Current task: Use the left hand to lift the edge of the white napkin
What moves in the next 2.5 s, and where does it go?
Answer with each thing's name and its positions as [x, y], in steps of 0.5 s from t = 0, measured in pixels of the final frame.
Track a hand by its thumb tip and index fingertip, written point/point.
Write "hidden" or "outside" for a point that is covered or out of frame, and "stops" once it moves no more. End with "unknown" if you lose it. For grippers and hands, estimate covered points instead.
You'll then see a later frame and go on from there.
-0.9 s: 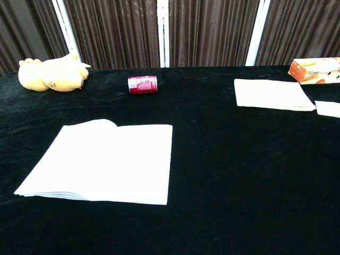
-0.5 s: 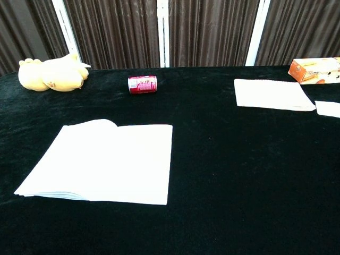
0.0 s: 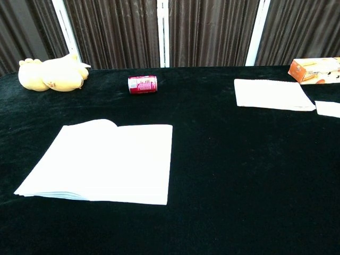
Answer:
white napkin: [103, 163] [103, 163] [103, 163] [106, 160] [107, 152] [116, 146]
left robot hand: outside [11, 197]/[46, 124] [29, 200]/[62, 132] [42, 194]/[71, 134] [48, 171]/[75, 119] [66, 144]/[92, 90]

